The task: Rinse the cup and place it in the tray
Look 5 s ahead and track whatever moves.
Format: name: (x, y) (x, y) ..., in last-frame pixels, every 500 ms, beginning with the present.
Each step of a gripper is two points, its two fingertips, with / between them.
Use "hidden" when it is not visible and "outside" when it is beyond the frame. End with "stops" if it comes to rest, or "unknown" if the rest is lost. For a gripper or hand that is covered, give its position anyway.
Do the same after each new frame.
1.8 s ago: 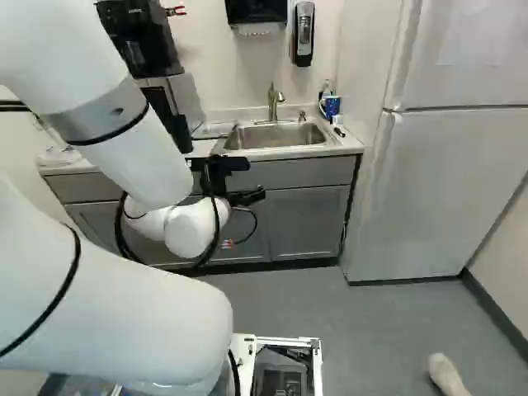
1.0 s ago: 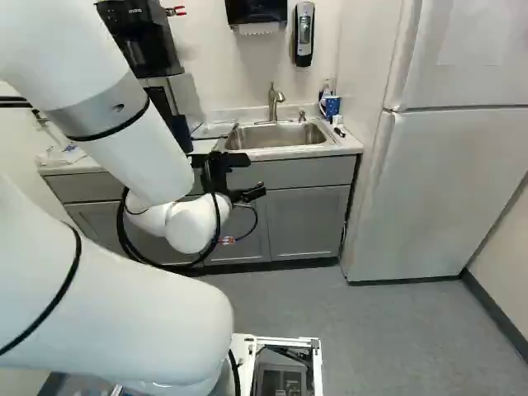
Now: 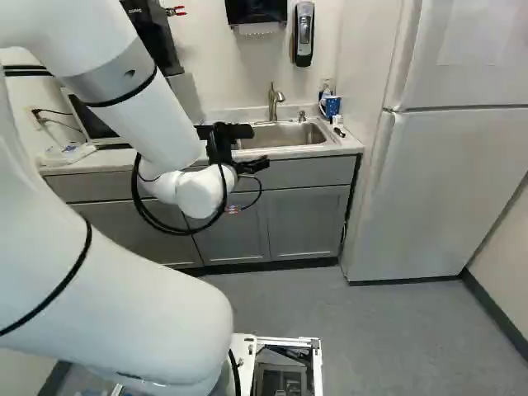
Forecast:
black robot gripper: (218, 160)/(266, 158) (218, 148)/(266, 146) (218, 139)/(266, 136) (218, 130)/(266, 127) (216, 122)/(264, 119) (215, 115)/(263, 112) (215, 108)/(263, 105) (214, 101)/(262, 99) (213, 95)/(262, 92) (212, 86)/(260, 83) (211, 79)/(260, 77)

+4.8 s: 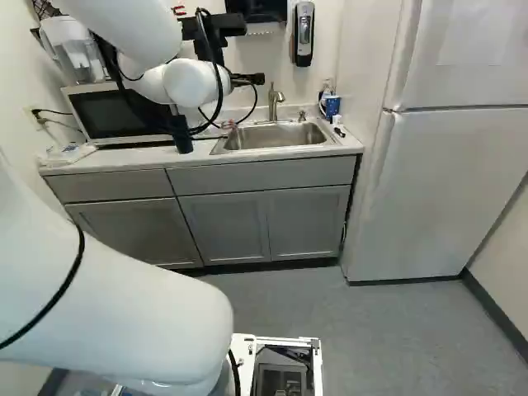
dark blue tumbler cup: (182, 134) (180, 135) (179, 135) (177, 135) (168, 137) (155, 141) (146, 145) stops
metal faucet handle: (272, 87) (271, 86) (271, 86) (270, 86) (266, 87) (259, 87) (257, 88) (263, 88) (268, 89) (273, 91) (278, 92)

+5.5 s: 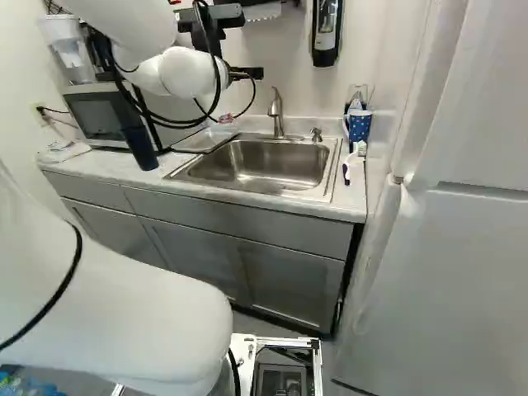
black robot gripper: (211, 75)/(260, 73) (214, 75)/(262, 73) (219, 78)/(265, 76) (226, 82)/(269, 82) (231, 86)/(272, 88) (236, 88)/(275, 90) (238, 85)/(276, 87) (237, 82)/(276, 83) (236, 83)/(277, 84) (238, 85)/(281, 86) (243, 91)/(286, 94)

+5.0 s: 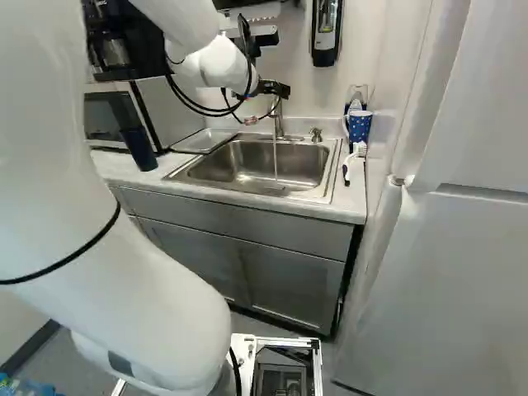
black robot gripper: (243, 91)/(286, 94) (245, 113)/(289, 116) (243, 132)/(287, 137) (240, 135)/(284, 139) (226, 136)/(270, 139) (212, 138)/(255, 138) (197, 140)/(242, 138) (183, 143)/(228, 138) (169, 144)/(215, 139) (155, 146)/(201, 139) (141, 149)/(186, 140)

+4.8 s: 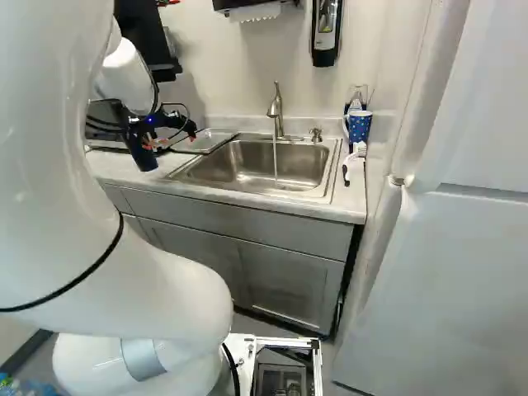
black robot gripper: (147, 148)/(192, 139) (132, 152)/(177, 142) (126, 150)/(170, 142) (123, 148)/(166, 140) (120, 145)/(163, 137) (118, 143)/(159, 135) (117, 145)/(159, 137) (121, 149)/(163, 143) (122, 151)/(163, 145) (125, 151)/(159, 146) (128, 151)/(155, 147)

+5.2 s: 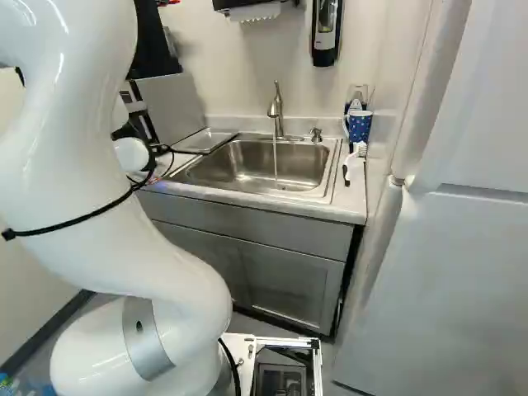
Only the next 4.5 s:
dark blue tumbler cup: (140, 148) (150, 140) (160, 131) (173, 124) (187, 118) (202, 119) (217, 124) (231, 130) (244, 138) (257, 147)
black robot gripper: (129, 151)/(153, 148) (138, 142)/(163, 139) (148, 134)/(172, 130) (161, 126)/(185, 123) (176, 120)/(200, 117) (191, 120)/(214, 117) (205, 125)/(229, 122) (219, 130)/(243, 128) (233, 138)/(257, 135) (245, 145)/(269, 144)

